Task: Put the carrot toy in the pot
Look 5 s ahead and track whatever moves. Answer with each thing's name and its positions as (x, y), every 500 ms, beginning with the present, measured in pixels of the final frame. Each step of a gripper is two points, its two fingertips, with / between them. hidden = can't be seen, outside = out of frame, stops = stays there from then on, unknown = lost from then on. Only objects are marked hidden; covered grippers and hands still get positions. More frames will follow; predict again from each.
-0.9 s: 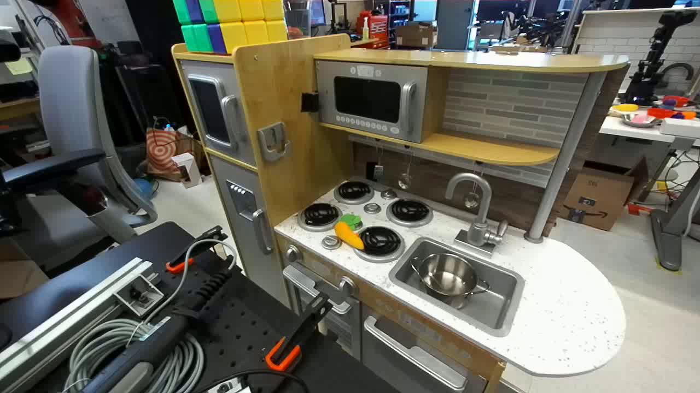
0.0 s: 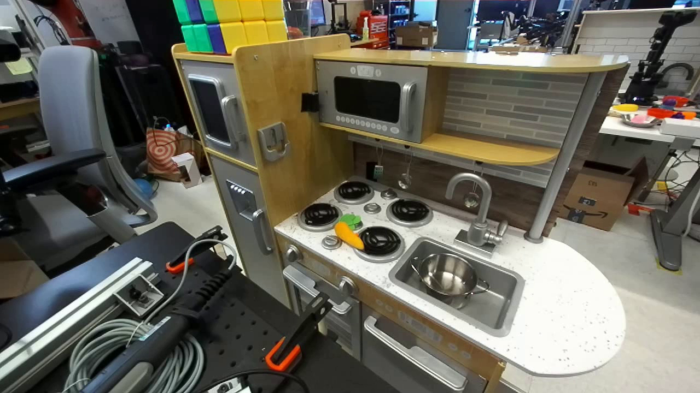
gripper: outside outside (286, 40)/(216, 41) (309, 125)/(255, 129) (330, 135)/(283, 136) (341, 130)/(296, 139) (354, 173)/(316, 178) (367, 194)/(332, 194) (377, 201)/(343, 200) (365, 210)/(330, 212) (361, 223)/(326, 225)

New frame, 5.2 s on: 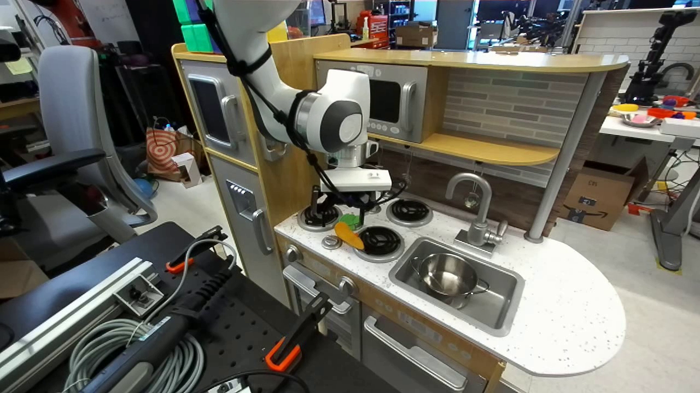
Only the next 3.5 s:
orange carrot toy with green leaves: (349, 231) (349, 232) (345, 235) (341, 231) (352, 221) (420, 209) (468, 217) (476, 233)
gripper: (360, 223)/(326, 225) (351, 230)/(318, 233) (349, 233)/(324, 236) (335, 233)/(327, 233) (345, 220)/(342, 220) (420, 202)/(416, 202) (463, 209)/(458, 208) (470, 224)/(465, 222)

